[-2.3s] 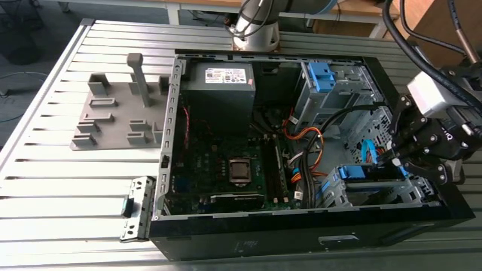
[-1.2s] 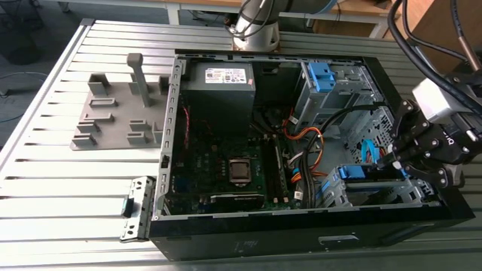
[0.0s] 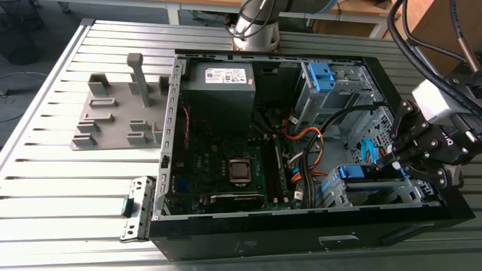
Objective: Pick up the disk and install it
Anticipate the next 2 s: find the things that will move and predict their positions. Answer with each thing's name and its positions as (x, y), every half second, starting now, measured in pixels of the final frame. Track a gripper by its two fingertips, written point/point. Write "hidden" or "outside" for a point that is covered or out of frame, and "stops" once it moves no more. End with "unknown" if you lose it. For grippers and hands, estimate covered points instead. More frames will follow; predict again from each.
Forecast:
gripper: (384, 167)/(384, 167) (388, 165)/(388, 165) (392, 162)/(392, 163) (397, 160)/(397, 161) (401, 157)/(401, 158)

